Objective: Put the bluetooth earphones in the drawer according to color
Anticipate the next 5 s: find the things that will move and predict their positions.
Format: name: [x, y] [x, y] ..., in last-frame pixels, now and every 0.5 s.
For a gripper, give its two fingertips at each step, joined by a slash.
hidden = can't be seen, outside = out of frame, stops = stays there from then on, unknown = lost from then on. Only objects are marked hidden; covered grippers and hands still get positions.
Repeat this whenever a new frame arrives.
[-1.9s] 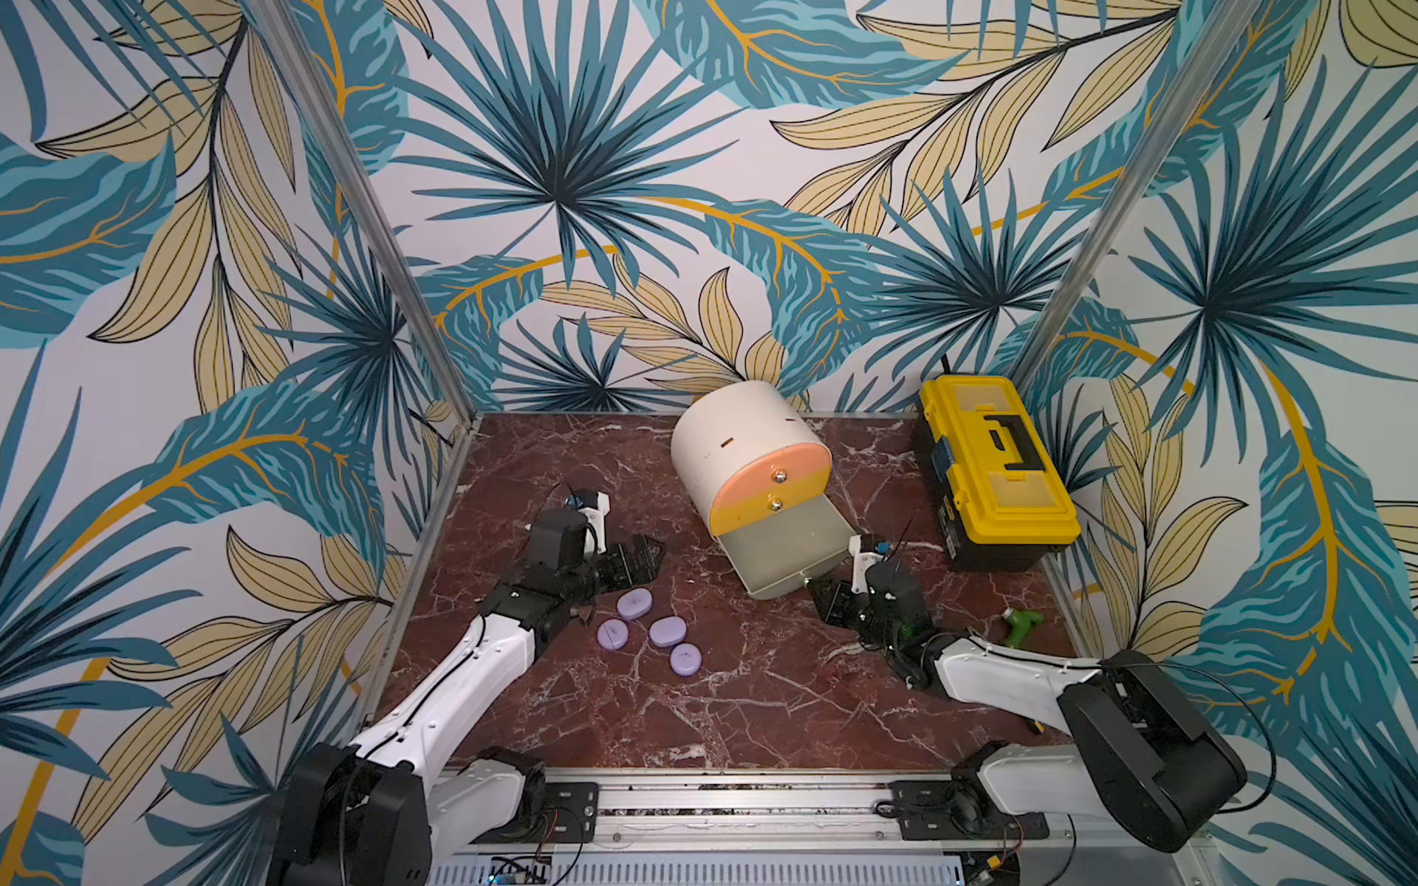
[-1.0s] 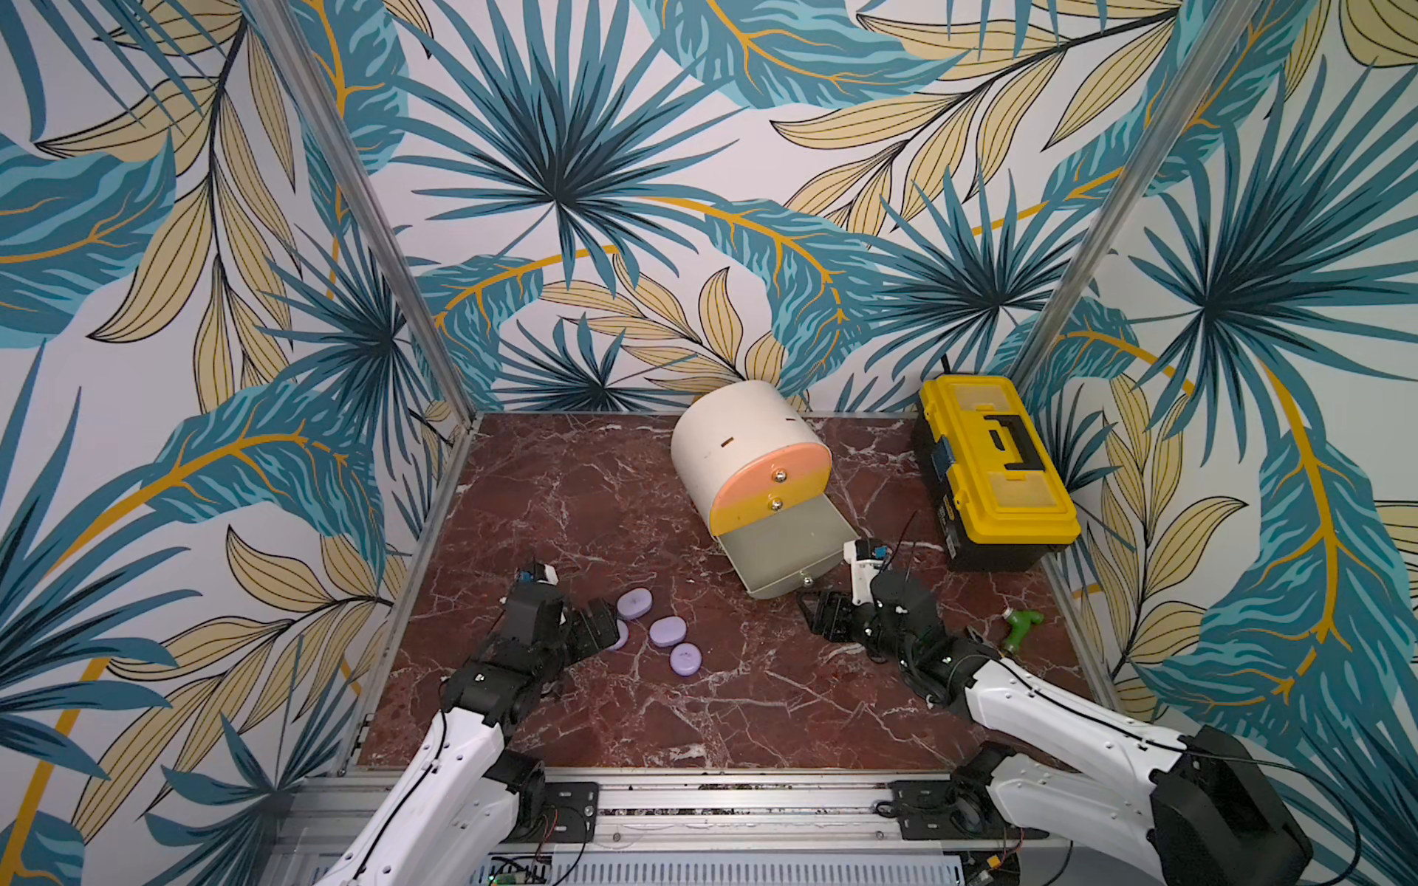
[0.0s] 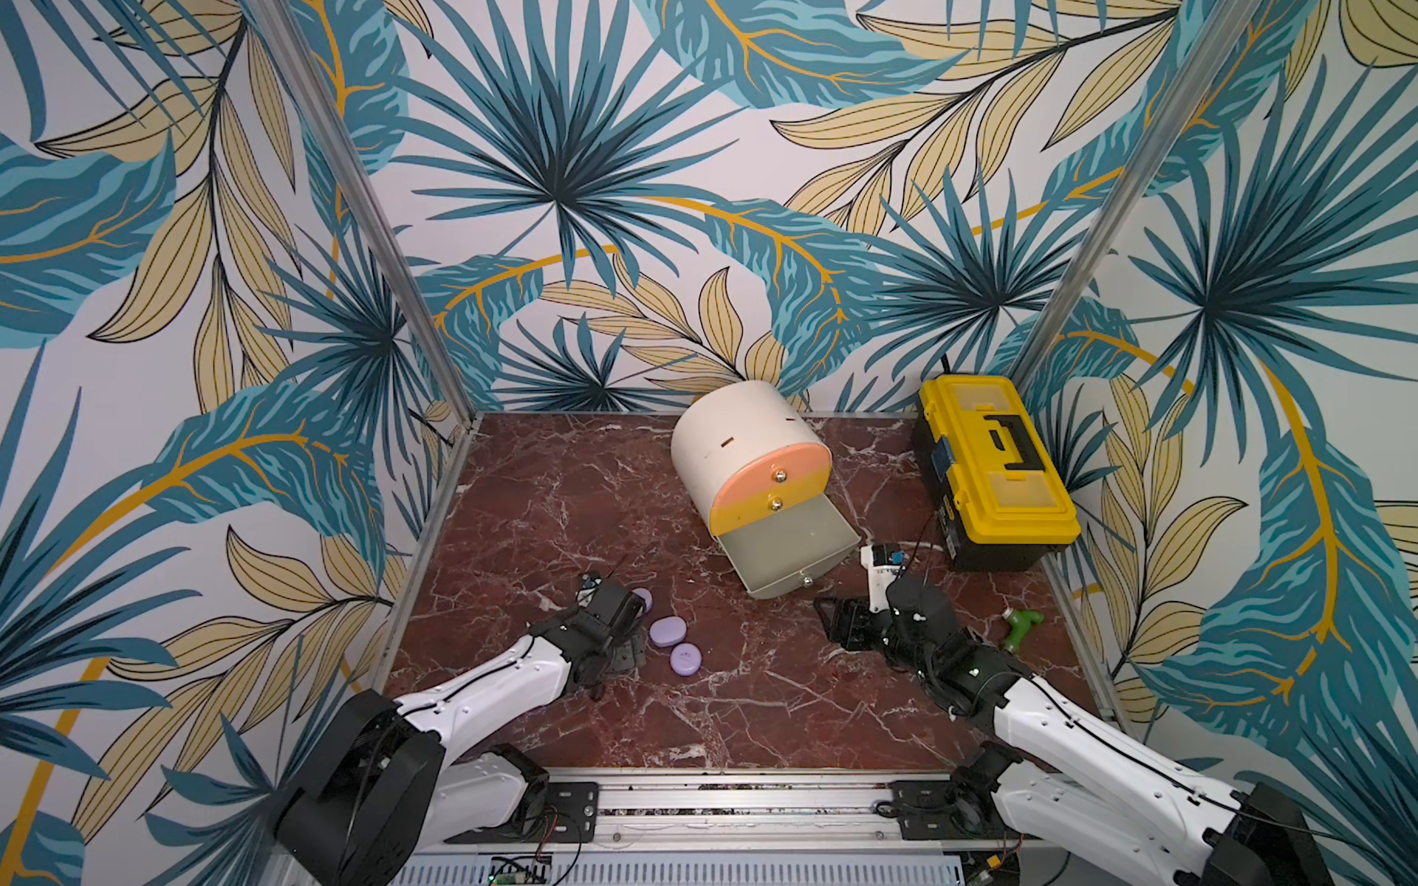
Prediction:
left gripper: [634, 671]/[603, 656] [636, 658]/[603, 638] [634, 656]/[600, 638] [637, 651]/[605, 632] [638, 654]/[607, 634] [637, 657]/[609, 637] [671, 628]/[648, 610] [760, 578]/[738, 564] [806, 566]/[782, 553] stops
right gripper: [813, 600]/[829, 638] [818, 600]/[833, 640] [820, 602]/[833, 640] [823, 601]/[838, 640] [823, 600]/[839, 641] [823, 600]/[837, 642] [832, 601]/[843, 643] [847, 605]/[853, 647] stops

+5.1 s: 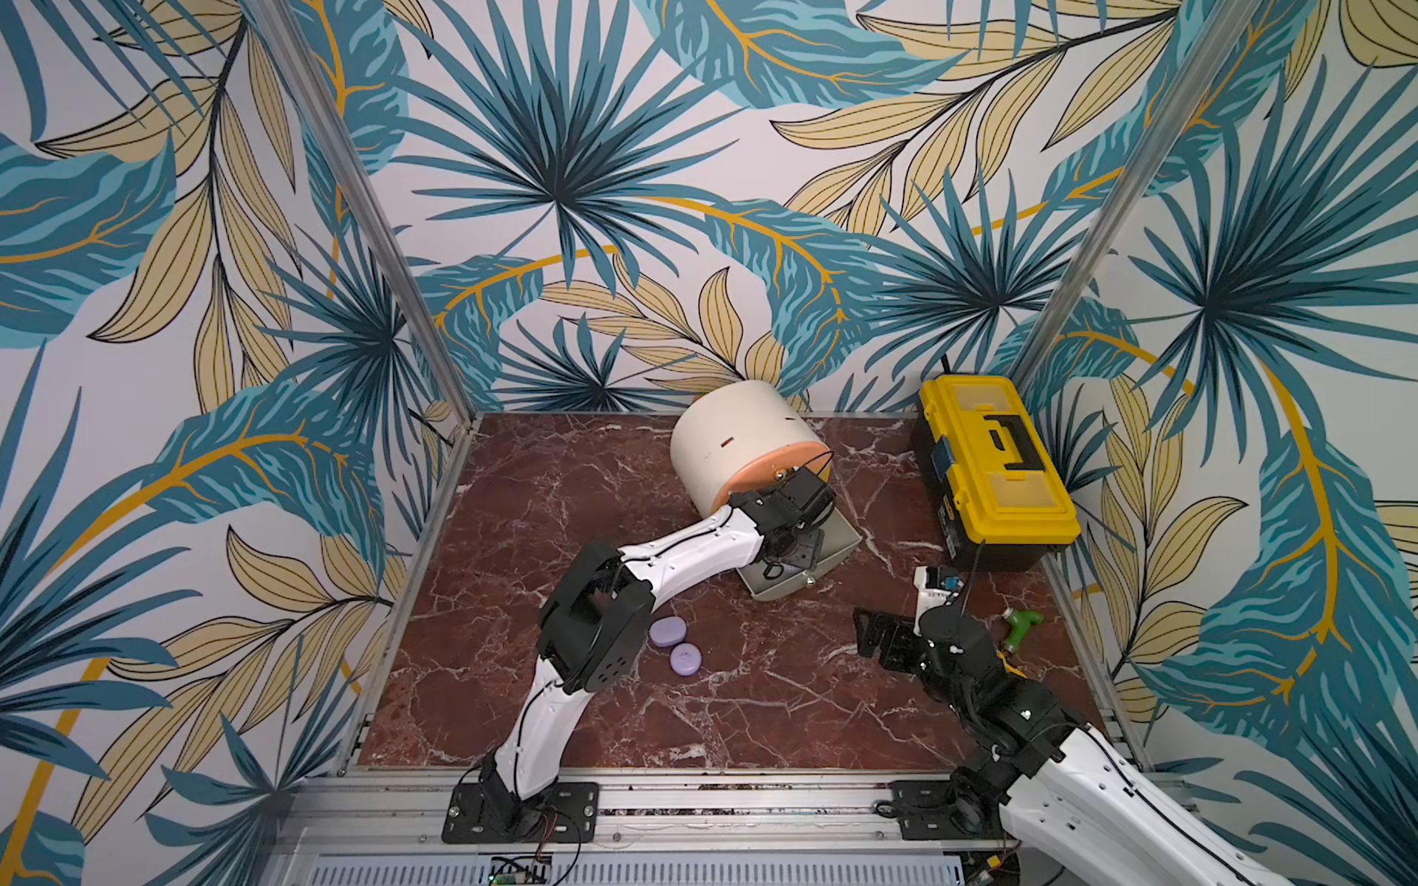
purple earphone case: [685, 658] [685, 658] [685, 658] [685, 658] [685, 658] [685, 658] [685, 658] [694, 614] hidden hidden hidden
left gripper: [813, 558]/[782, 543] [777, 585]/[774, 549] [726, 608]/[729, 566] [673, 624]/[670, 584] [650, 627]/[647, 585] [638, 630]/[636, 587] stops
right gripper: [855, 611]/[860, 653] [825, 618]/[841, 657] [778, 636]/[801, 674] [722, 664]/[746, 697] [681, 665]/[707, 699] [670, 659]/[691, 696] [671, 656]/[689, 693] [680, 620]/[705, 658] [751, 549]/[767, 585] [778, 523]/[782, 560] [787, 509]/[791, 545]

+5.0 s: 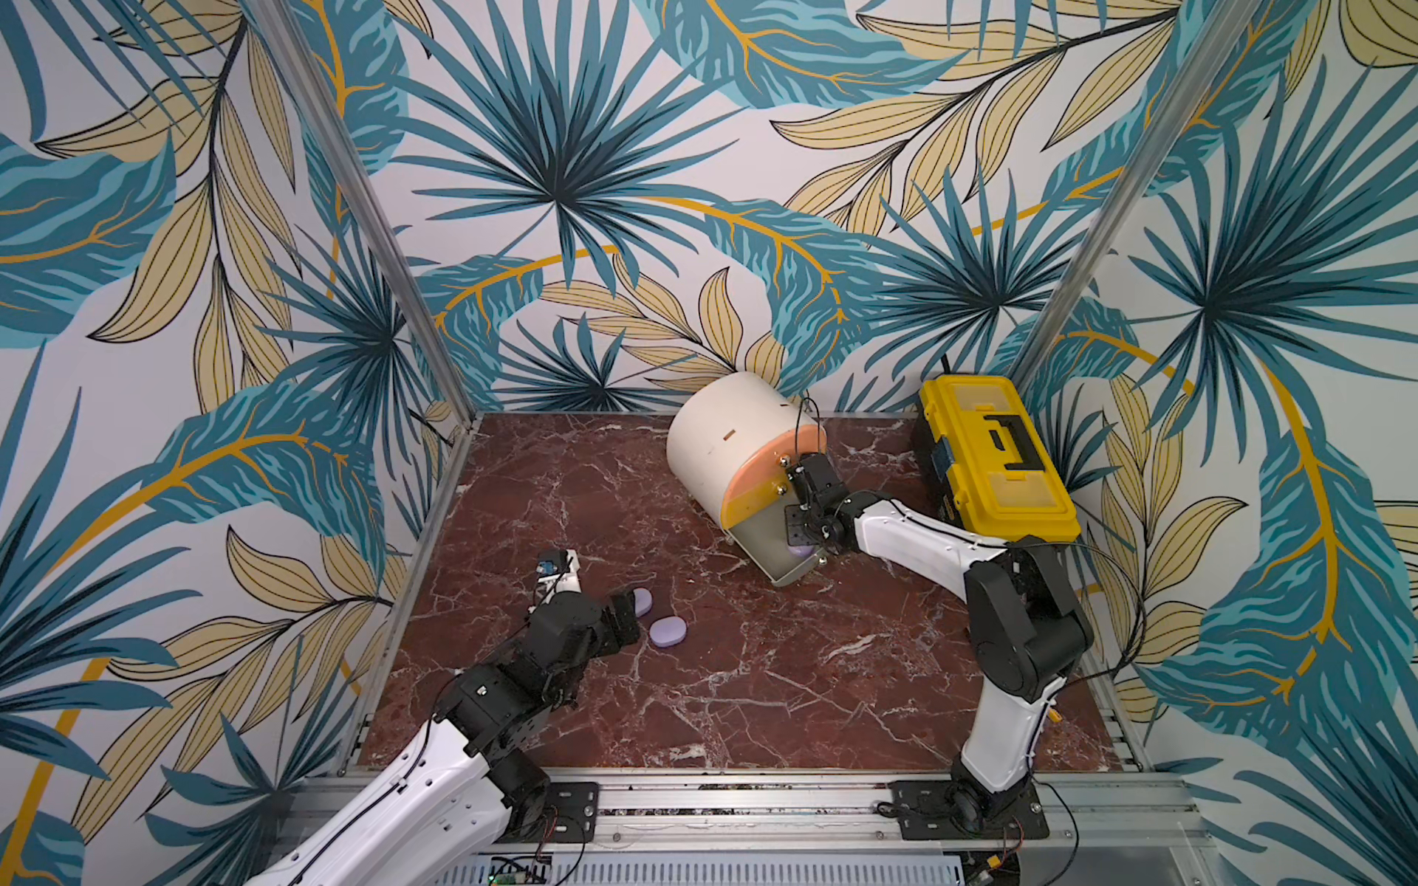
right gripper: [787, 509]/[791, 545] [783, 502]/[788, 542] [762, 532]/[775, 570] [720, 594]/[747, 622] [663, 623]/[686, 646] [644, 634]/[665, 660] [646, 639]/[668, 669] [656, 637]/[680, 669] [702, 583]/[723, 615] [749, 528]/[765, 559] [760, 522]/[766, 553]

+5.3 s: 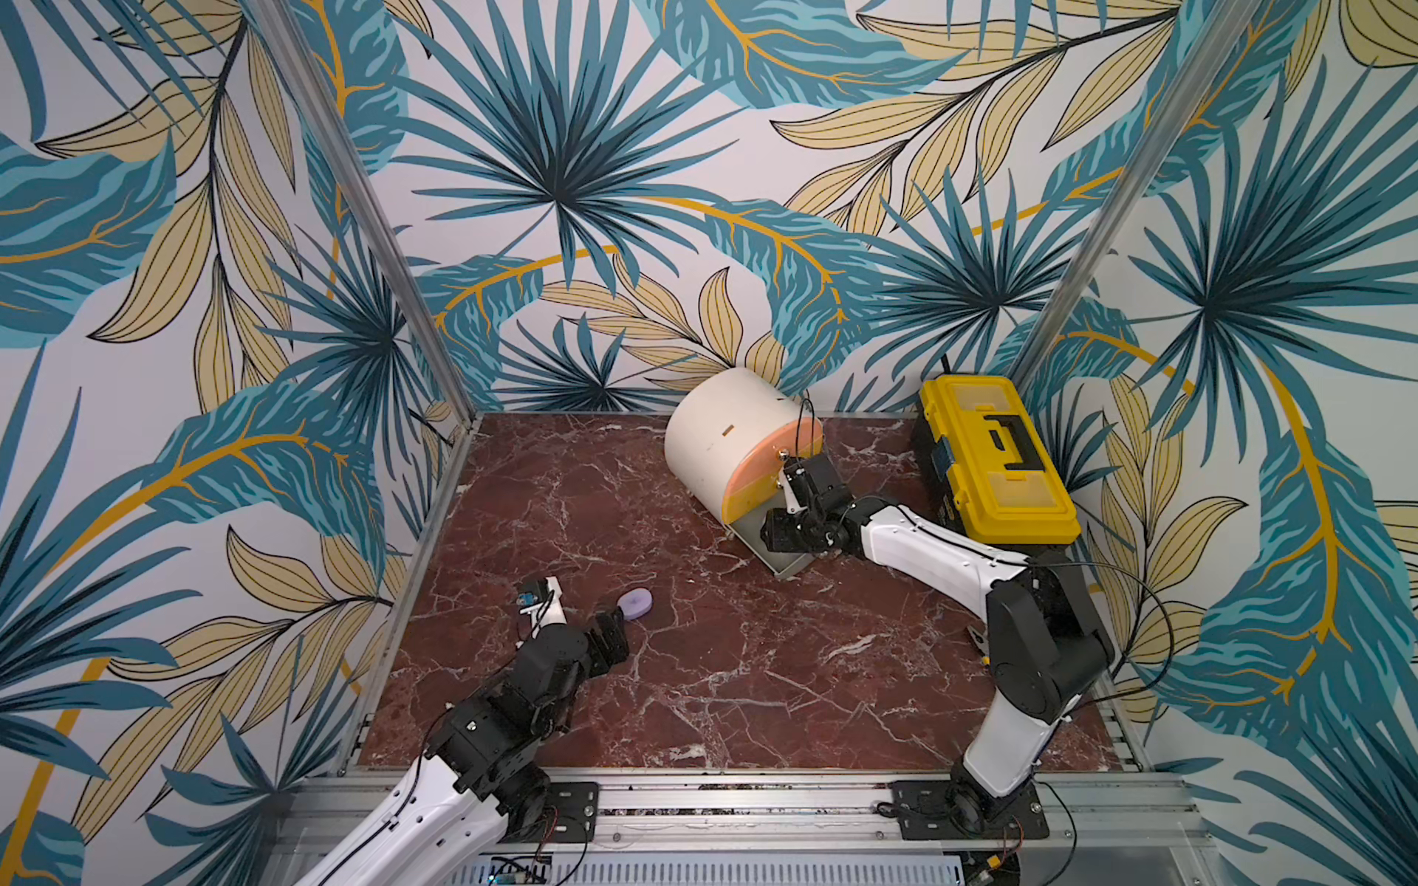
left gripper: [627, 651]/[620, 609] [630, 654]/[624, 612] [636, 657]/[629, 617] [647, 641]/[639, 602] [649, 604]/[627, 595] [648, 588]/[603, 611] [653, 592]/[595, 630] [653, 603]/[605, 640] [677, 596]/[641, 625] [720, 574]/[691, 597] [762, 552]/[740, 569]
right gripper: [767, 518]/[767, 549] [765, 513]/[765, 548] [769, 499]/[771, 538] [788, 532]/[797, 566] [804, 566]/[818, 598] [810, 574]/[823, 609] [812, 579]/[826, 613] [814, 582]/[828, 616] [828, 581]/[839, 618] [849, 578]/[856, 618] [871, 576]/[873, 618]

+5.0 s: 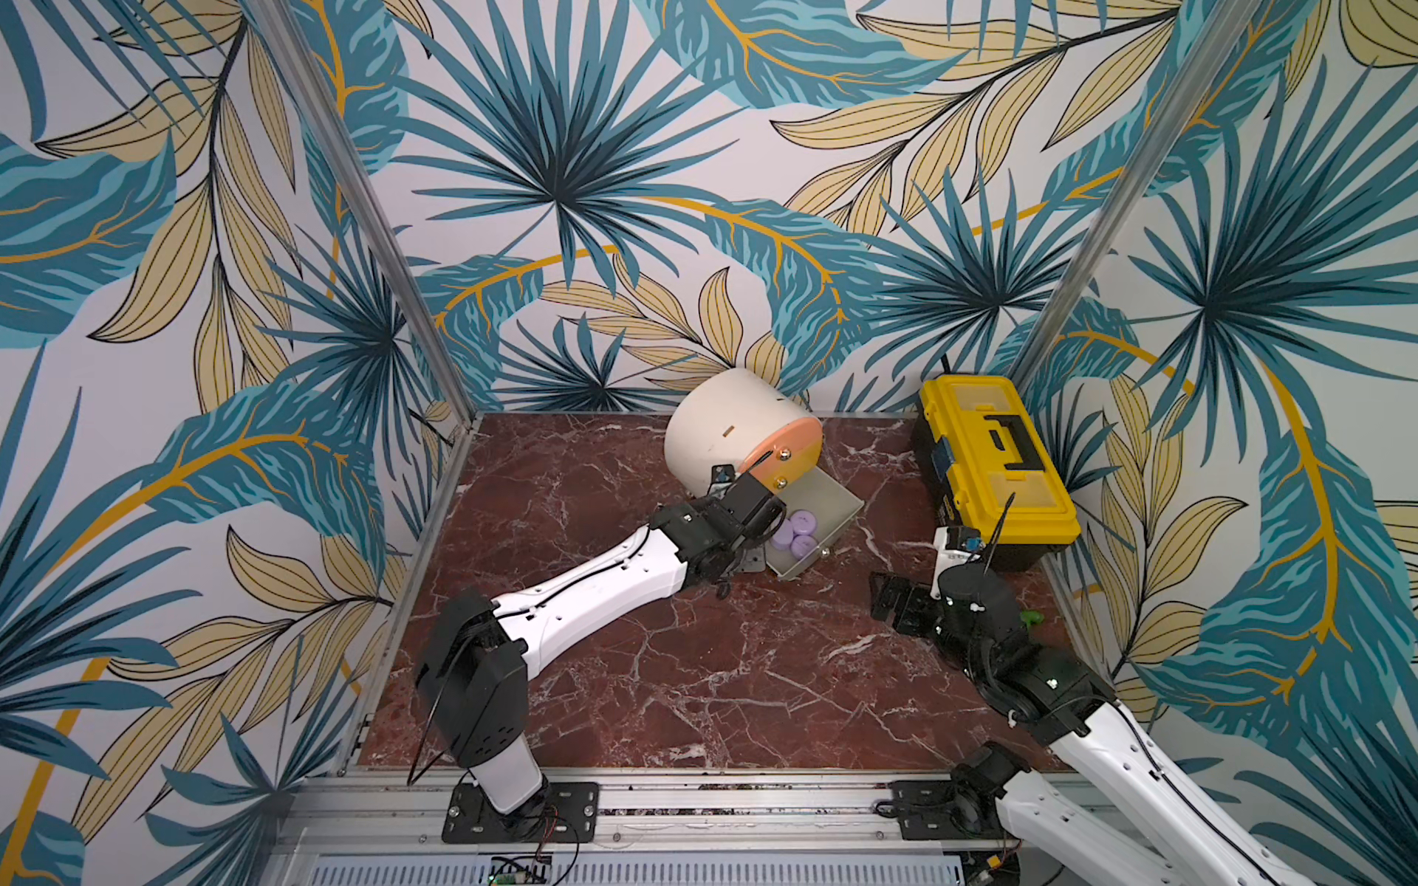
purple earphone case: [802, 545] hidden hidden hidden hidden [798, 547] [798, 547] [798, 547] [795, 550] [785, 574] [787, 603]
purple earphone case: [802, 523] hidden hidden hidden hidden [798, 523] [798, 523] [798, 523] [795, 526] [787, 549] [785, 576]
purple earphone case: [782, 532] hidden hidden hidden hidden [778, 532] [778, 532] [778, 532] [775, 534] [764, 555] [763, 583]
purple earphone case: hidden hidden hidden hidden hidden [818, 527] [818, 527] [818, 527] [816, 530] [807, 555] [807, 581]
round cream drawer cabinet: [742, 445] [742, 445] [742, 445] [742, 445] [742, 445] [742, 445] [742, 445] [742, 445] [740, 447] [733, 464] [725, 493]
grey-green drawer: [795, 523] [795, 523] [795, 523] [795, 523] [795, 523] [795, 523] [795, 523] [795, 523] [793, 525] [783, 547] [782, 575]
left gripper: [762, 552]/[740, 569] [798, 538]/[774, 558] [835, 525]/[809, 547] [847, 508]/[832, 513] [854, 489]/[854, 473] [847, 471]/[857, 438] [782, 453]/[791, 423] [717, 436]/[725, 408] [676, 426]/[687, 401] [666, 450]/[685, 422] [655, 482]/[674, 449]
right gripper: [871, 576]/[873, 618] [875, 580]/[875, 622] [879, 584]/[877, 626] [873, 584]/[872, 625] [866, 583]/[865, 624] [855, 568]/[856, 607] [831, 494]/[838, 528] [807, 421]/[820, 450] [789, 385]/[805, 409] [775, 408]/[795, 430] [766, 432]/[792, 457]

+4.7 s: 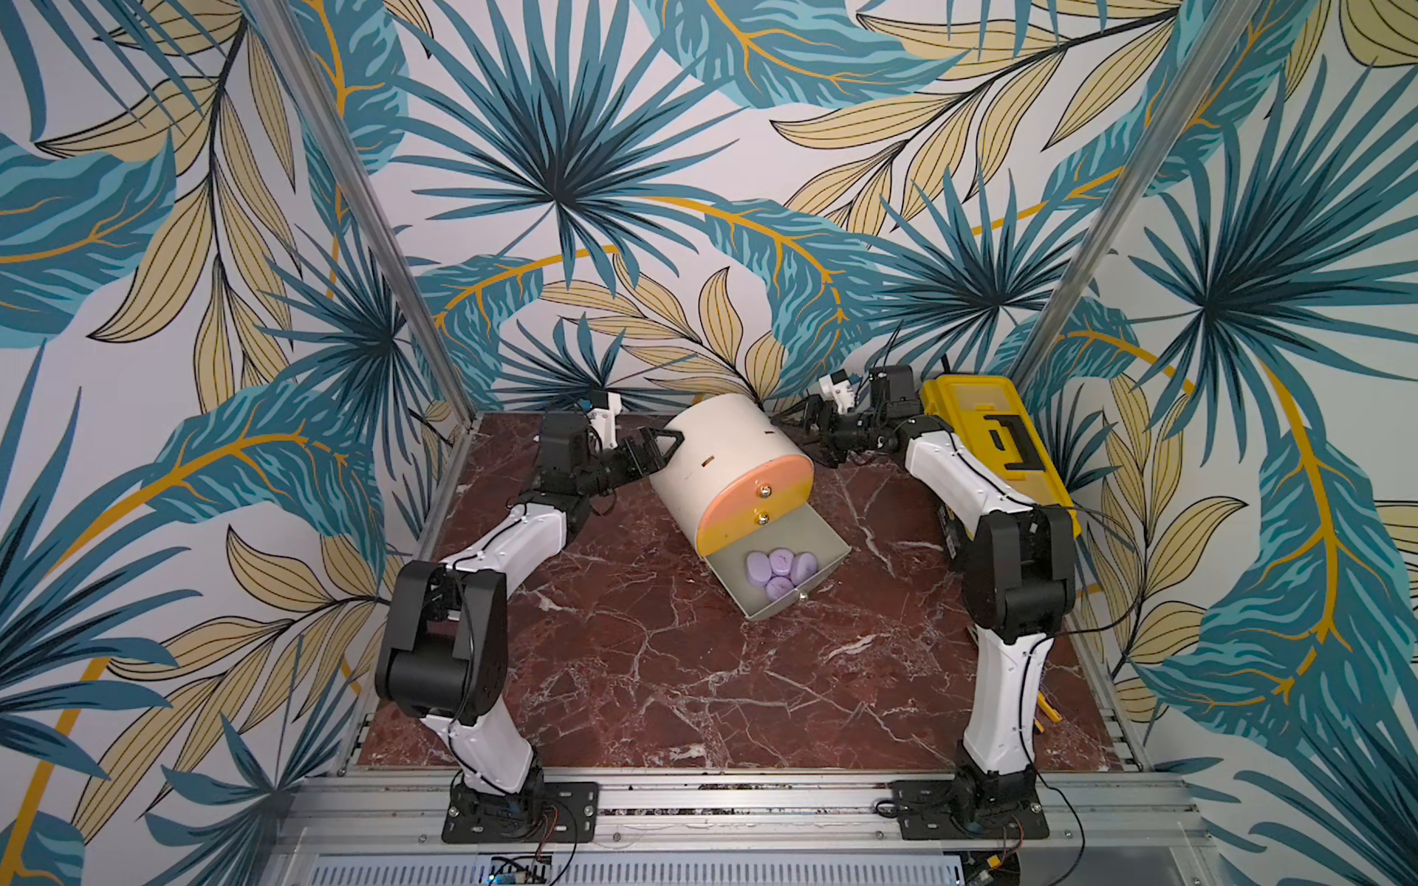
purple earphone case: [780, 587] [791, 614] [791, 614] [791, 614] [791, 613] [789, 610] [783, 604] [768, 593] [754, 579] stops
purple earphone case: [802, 569] [811, 589] [811, 589] [811, 589] [811, 588] [811, 586] [805, 581] [788, 570] [772, 560] stops
round cream drawer cabinet: [729, 474] [722, 505] stops
grey-green drawer: [778, 560] [784, 585] [784, 585] [784, 585] [784, 584] [783, 583] [777, 578] [761, 564] [745, 548] stops
left gripper: [660, 465]/[682, 434] [651, 494]/[669, 459] [697, 487]/[715, 452] [735, 489]/[751, 450] stops
right gripper: [769, 416]/[791, 441] [764, 443]/[793, 467] [800, 473]/[826, 498] [831, 534]/[856, 559] [840, 598]/[865, 621] [830, 600]/[851, 616] [817, 595]/[835, 609] [797, 584]/[814, 597] [781, 568]/[797, 583] [788, 577]/[804, 593] [779, 570]/[794, 583]

